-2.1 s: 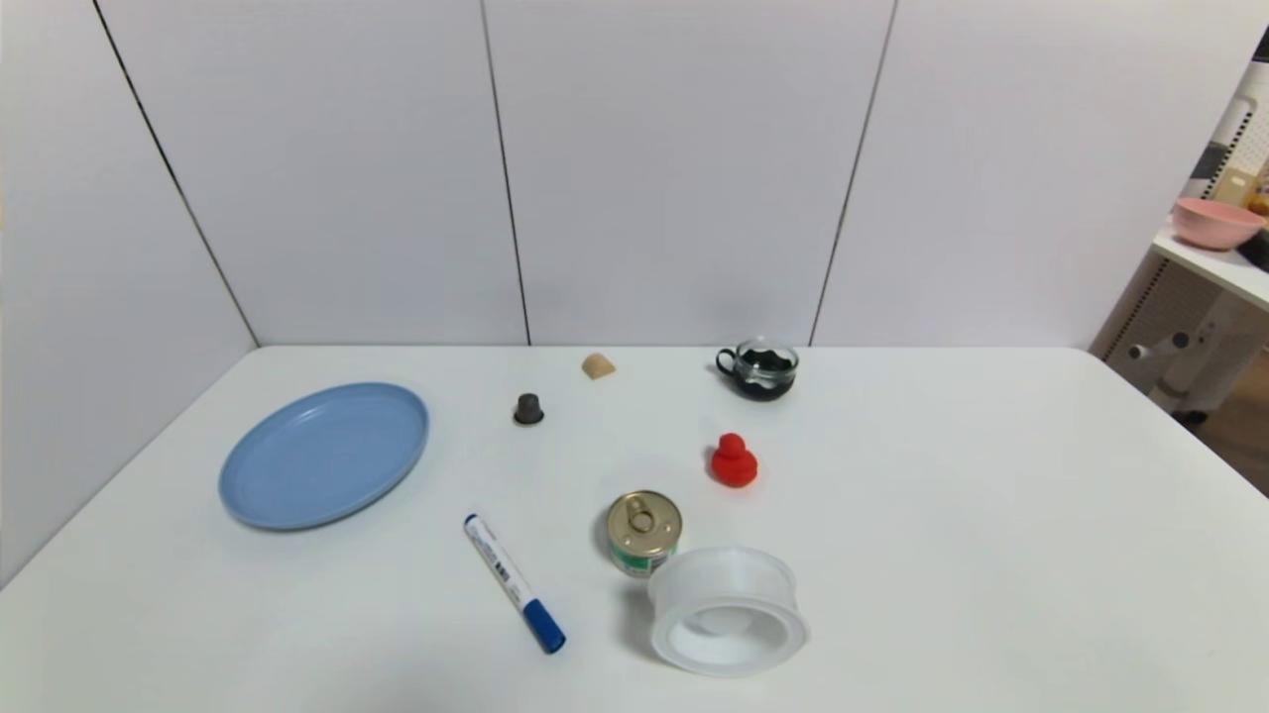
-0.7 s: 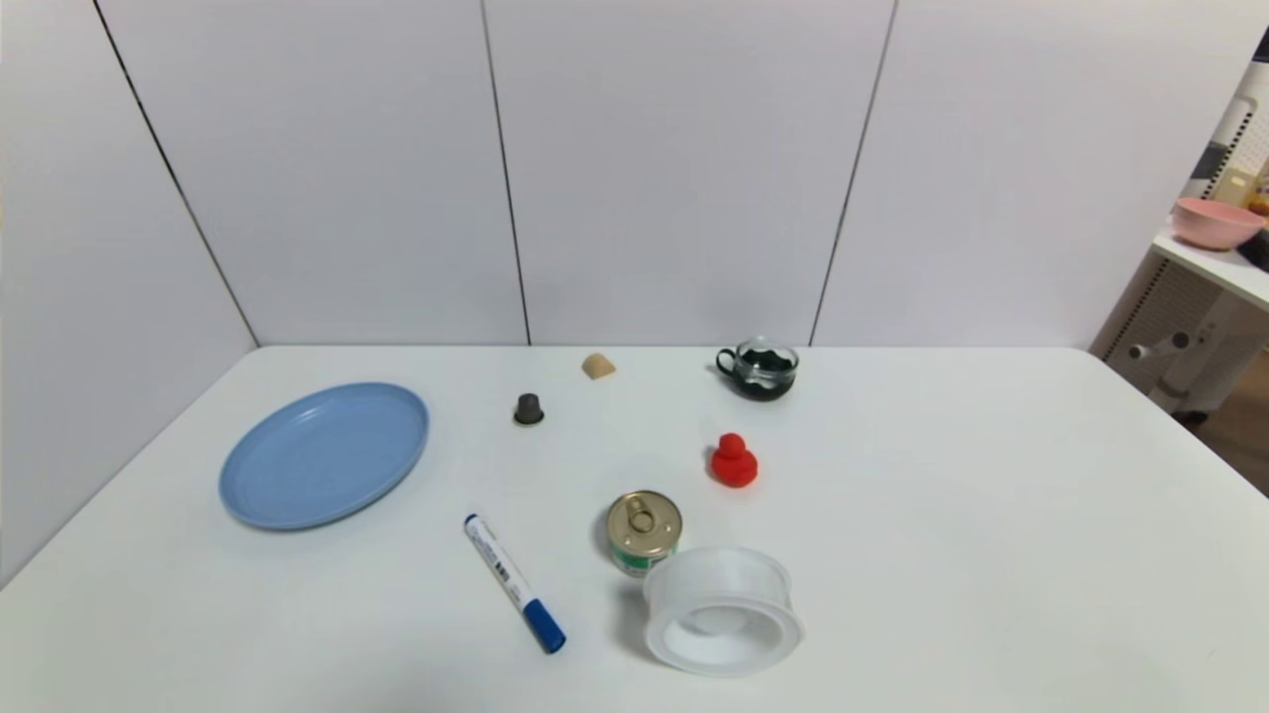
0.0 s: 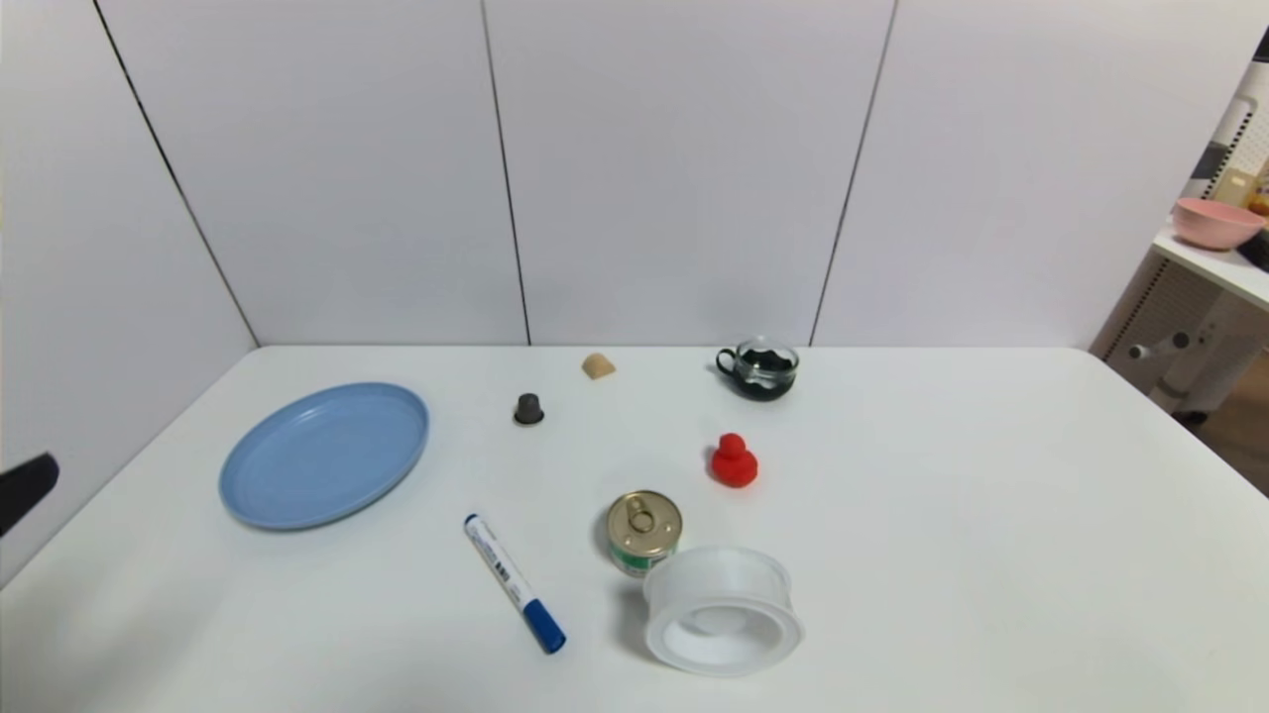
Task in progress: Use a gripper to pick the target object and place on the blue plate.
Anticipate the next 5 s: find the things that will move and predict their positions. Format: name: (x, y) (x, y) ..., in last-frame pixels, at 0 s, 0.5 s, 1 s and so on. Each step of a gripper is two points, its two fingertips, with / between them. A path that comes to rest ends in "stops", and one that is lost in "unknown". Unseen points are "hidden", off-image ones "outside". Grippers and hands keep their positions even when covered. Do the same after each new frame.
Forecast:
robot's left gripper: outside/(21, 454) (194, 243)/(320, 302) (495, 320)/(548, 412) (610, 406)/(631, 542) (679, 473)/(698, 612) (695, 484)/(716, 607) (691, 503)/(712, 624) (699, 513)/(720, 633) (708, 533)/(728, 655) (717, 553)/(737, 677) (717, 558)/(738, 681)

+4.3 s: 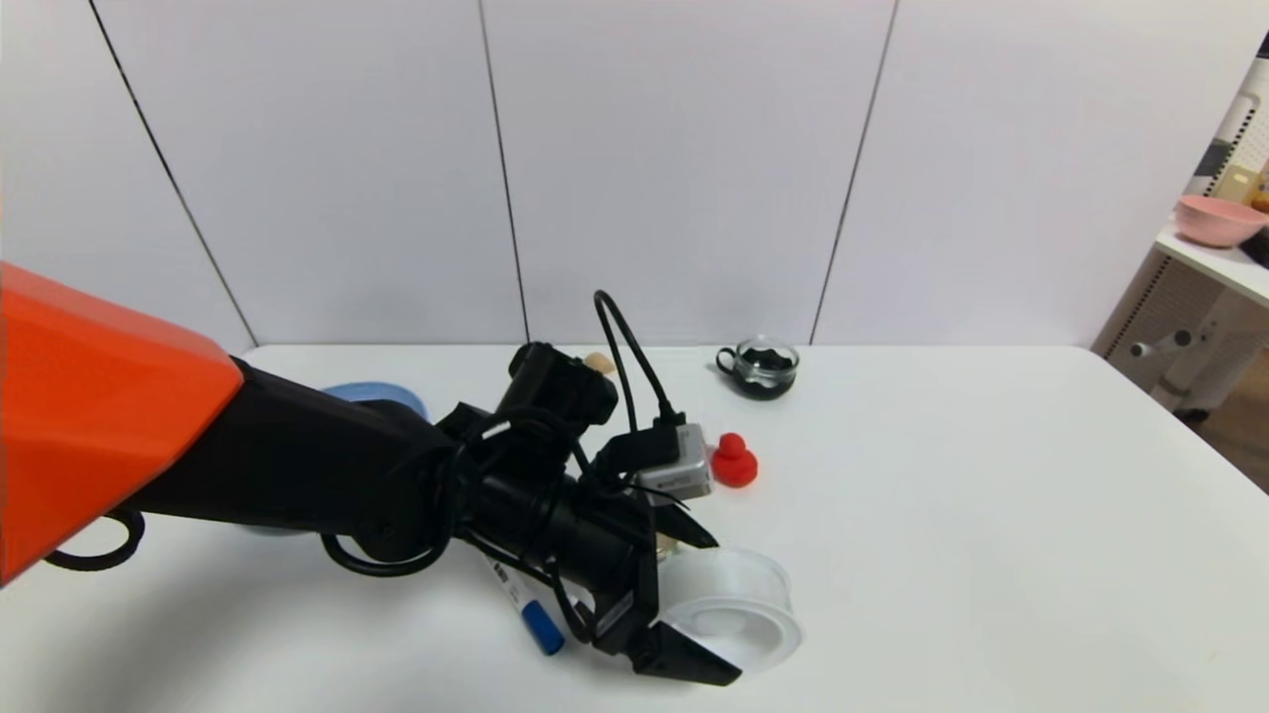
white plastic spool: (722, 610) (722, 609) (723, 607) (724, 602) (704, 541) (590, 379) (366, 297) (325, 359) (339, 395) (345, 400) (353, 395)
robot's left gripper: (715, 548)/(735, 672) (716, 557)/(738, 680) (718, 558)/(738, 683) (727, 569)/(737, 628) (730, 559)/(737, 600) (595, 352)/(610, 378) (331, 284)/(353, 298) (326, 365)/(345, 374) (332, 395)/(356, 407) (314, 369)/(359, 391) (215, 249)/(294, 275)

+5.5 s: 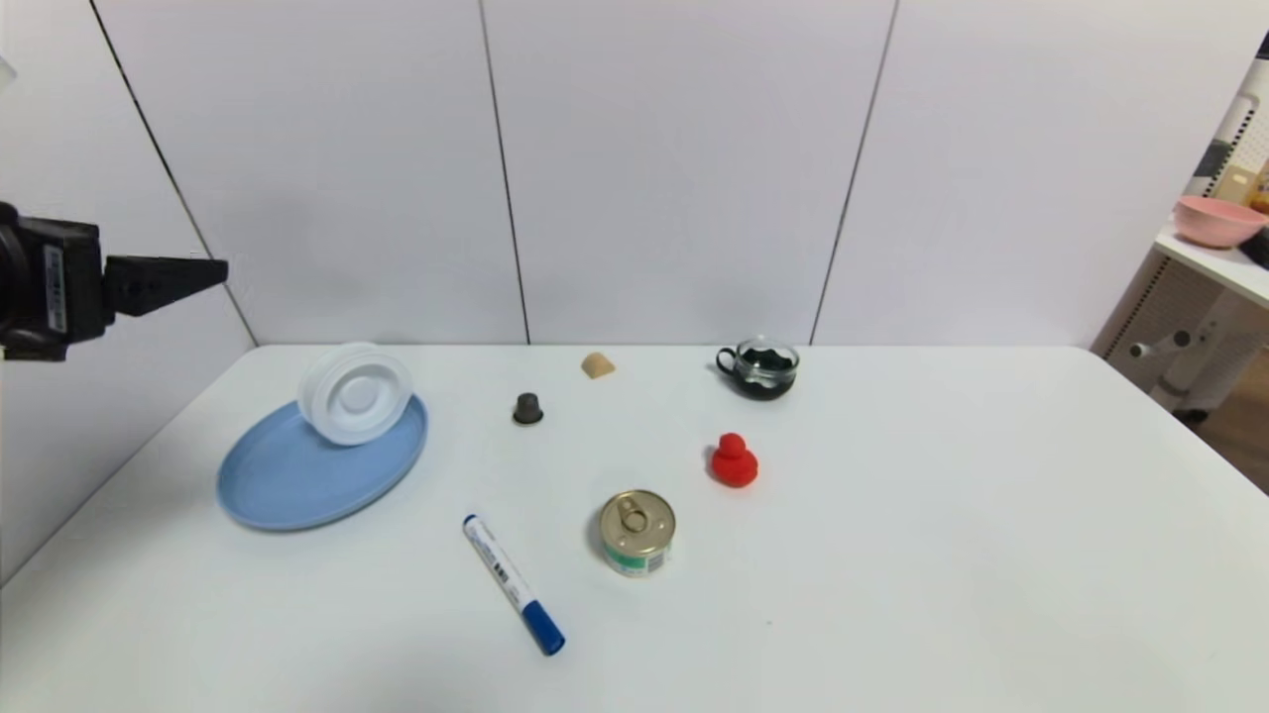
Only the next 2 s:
robot's left gripper: (68, 223)/(204, 259) (9, 545)/(149, 601) outside outside outside

